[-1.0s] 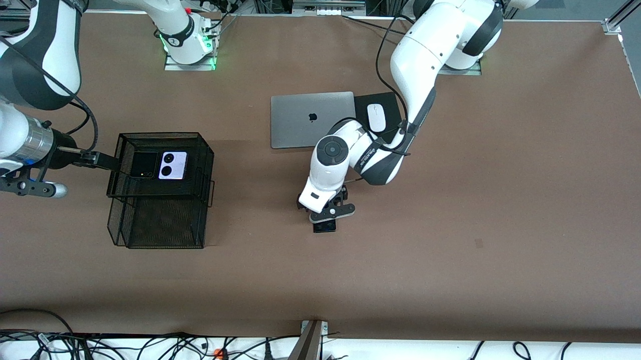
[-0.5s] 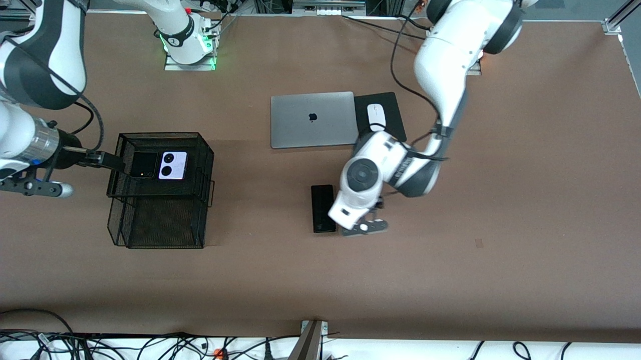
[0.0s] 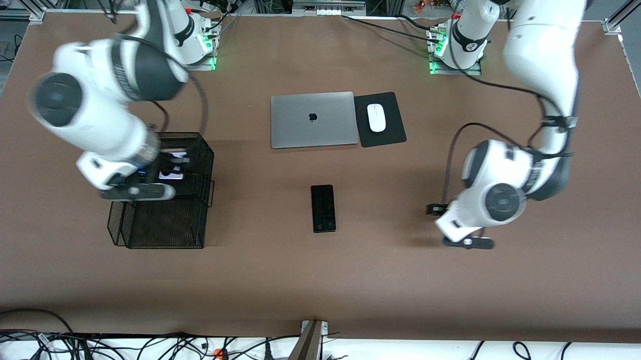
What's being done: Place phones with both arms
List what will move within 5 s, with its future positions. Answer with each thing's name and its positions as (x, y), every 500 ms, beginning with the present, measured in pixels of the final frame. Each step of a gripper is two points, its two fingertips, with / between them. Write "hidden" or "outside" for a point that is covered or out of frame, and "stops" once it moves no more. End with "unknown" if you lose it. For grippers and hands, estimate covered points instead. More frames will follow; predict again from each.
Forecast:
black smartphone: (324, 208) (324, 208) (324, 208) (324, 208) (324, 208) (324, 208) (324, 208) (324, 208) (324, 208) (307, 210) (234, 220)
robot's left gripper: (435, 212)/(465, 214) (499, 204)/(533, 205) (528, 163)/(570, 165) (534, 142)/(577, 145) (531, 142)/(574, 145) (530, 142)/(573, 145) (529, 140)/(571, 143) (522, 136)/(563, 141) stops
robot's right gripper: (160, 177)/(196, 176) (264, 197)/(295, 198) (295, 203)/(323, 203) (307, 205)/(333, 204) (309, 204)/(336, 202) (310, 203)/(337, 201) (310, 203)/(336, 201) (310, 203)/(335, 201) (312, 204)/(335, 202) (305, 204)/(327, 202) (223, 207)/(251, 205)

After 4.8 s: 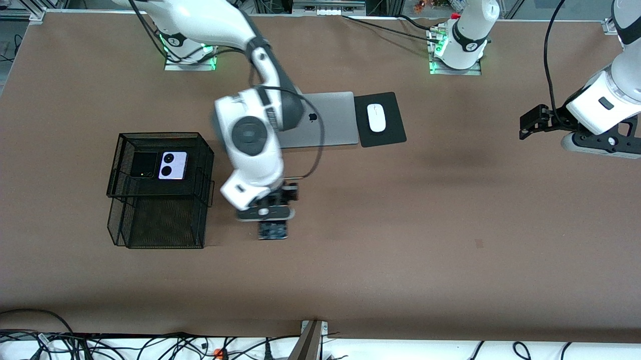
black smartphone: (272, 214) (152, 233) (146, 239) (151, 234) (155, 228) (155, 221) stops
robot's right gripper: (261, 203)/(287, 202) (137, 219)/(166, 214) (132, 227)/(159, 223) (139, 223)/(163, 220) (145, 218)/(169, 216) (146, 211)/(169, 210) (145, 207)/(169, 207) (132, 205)/(161, 205) (91, 166)/(124, 166) (94, 144)/(128, 145) (96, 140)/(133, 141)

